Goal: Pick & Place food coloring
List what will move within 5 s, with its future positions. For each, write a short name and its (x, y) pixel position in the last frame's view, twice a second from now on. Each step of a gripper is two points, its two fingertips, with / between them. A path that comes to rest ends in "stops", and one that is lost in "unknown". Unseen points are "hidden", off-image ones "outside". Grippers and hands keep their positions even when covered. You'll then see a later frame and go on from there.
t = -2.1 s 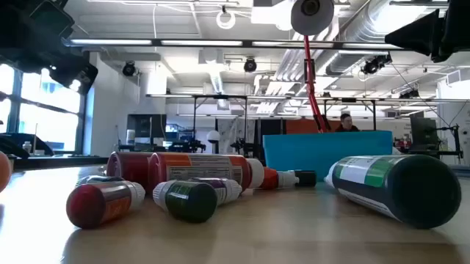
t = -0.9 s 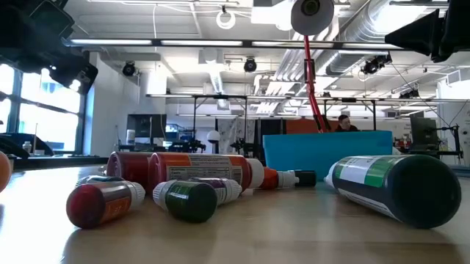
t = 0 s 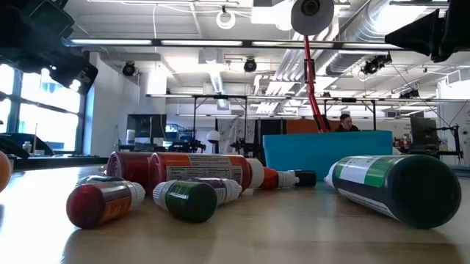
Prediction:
robot's left gripper: (85, 62)/(58, 43) (98, 70)/(78, 52) (101, 72)/(83, 54) (116, 82)/(107, 68) (116, 83)/(110, 67) (123, 66)/(115, 50) (126, 31)/(117, 14) (145, 21)/(138, 6) (163, 56)/(159, 43) (166, 82)/(163, 72) (153, 63)/(144, 42)
robot's right gripper: (387, 38)/(387, 38) (386, 38)/(386, 38) (387, 38)/(387, 38) (387, 38)/(387, 38) (387, 38)/(387, 38) (387, 37)/(387, 37) outside outside outside outside (347, 7)/(347, 7)

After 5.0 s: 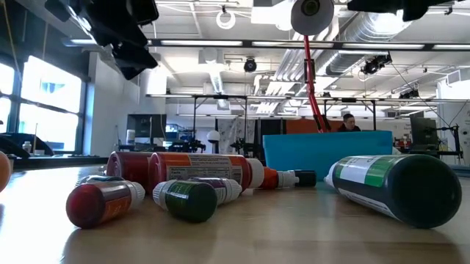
small dark bottle with white cap: (132, 172) (132, 172) (132, 172) (132, 172) (132, 172) (132, 172) (132, 172) (132, 172) (129, 172) (125, 173) (117, 174)
robot's left gripper: (153, 63)/(144, 42) (153, 86)/(155, 68) (156, 101)/(159, 85) (184, 77)/(187, 55) (201, 90)/(209, 75) (211, 137)/(225, 130) (209, 144)/(223, 139) (204, 161)/(218, 159) (201, 162)/(217, 159) (197, 175)/(213, 175) (186, 181)/(202, 182)
robot's right gripper: (347, 7)/(347, 7) outside outside (306, 9)/(307, 13) (306, 13)/(308, 18) stops

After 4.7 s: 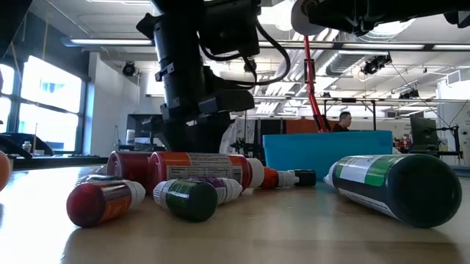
yellow food coloring bottle: hidden hidden hidden (192, 155) (243, 67) (285, 96) (302, 123) (302, 141) hidden hidden hidden
small dark bottle with white cap: (123, 174) (113, 175) (103, 176) stops
robot's left gripper: (190, 180)/(206, 181) (185, 182)/(201, 182) (188, 182)/(196, 182) (212, 165)/(220, 164) (264, 63)/(272, 62) (295, 71)/(305, 70) (308, 105)/(318, 104) (302, 120)/(312, 119) (297, 129)/(307, 128) (303, 137)/(316, 136) (310, 130)/(316, 130)
robot's right gripper: (307, 15)/(308, 19) (307, 15)/(308, 19) (307, 14)/(308, 18) (308, 6)/(307, 12) outside outside/(379, 2) stops

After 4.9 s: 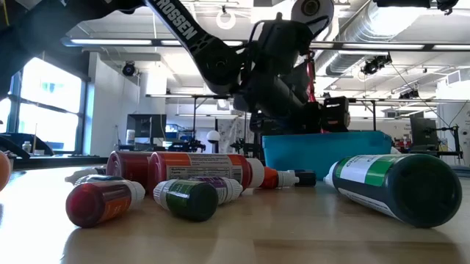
blue plastic bin: (327, 156) (327, 156) (327, 156) (327, 156) (323, 156) (316, 156) (313, 157) (311, 157) (311, 157) (306, 157) (299, 158)
robot's left gripper: (308, 132)/(317, 132) (321, 108)/(328, 109) (306, 128)/(322, 127) (300, 133)/(315, 135) (298, 145)/(313, 147) (292, 156)/(307, 159) (294, 165)/(303, 166) (298, 153)/(301, 153) (299, 120)/(301, 119) (292, 151)/(303, 155) (288, 169)/(298, 174)

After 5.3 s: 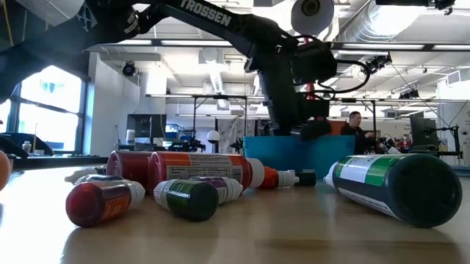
yellow food coloring bottle: hidden hidden (275, 84) (235, 7) (249, 79) (307, 77) (302, 89) (298, 100) (293, 112) (305, 94) (314, 85)
robot's left gripper: (293, 173)/(301, 178) (297, 152)/(303, 154) (287, 76)/(295, 79) outside (258, 67)/(268, 68) (318, 64)/(327, 64) (339, 56)/(348, 52) (316, 75)/(323, 71) (297, 93)/(304, 90) (316, 54)/(321, 49) (315, 53)/(321, 49)
robot's right gripper: outside outside outside outside outside outside outside outside outside outside (342, 22)/(342, 28)

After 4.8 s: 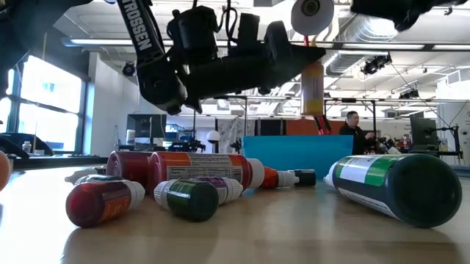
yellow food coloring bottle: (312, 84) (318, 86) (297, 102) (269, 122) (260, 138) (263, 144) (263, 145) (262, 147) (260, 147) stops
robot's left gripper: (318, 56)/(323, 51) (325, 63)/(331, 59) (317, 86)/(324, 83) (269, 108)/(275, 106) (270, 106)/(276, 104) (270, 118)/(276, 116) (271, 117)/(277, 115) (272, 119)/(278, 116) (269, 123)/(277, 120) (270, 122)/(278, 120) (268, 103)/(279, 99)
robot's right gripper: (351, 3)/(350, 10) (335, 38)/(336, 43) (333, 22)/(334, 25) (333, 18)/(334, 22) (332, 15)/(334, 19) (326, 41)/(328, 43) (297, 103)/(297, 104) (276, 117)/(276, 117) (267, 123)/(267, 123) (266, 122)/(266, 122) (264, 120)/(264, 120)

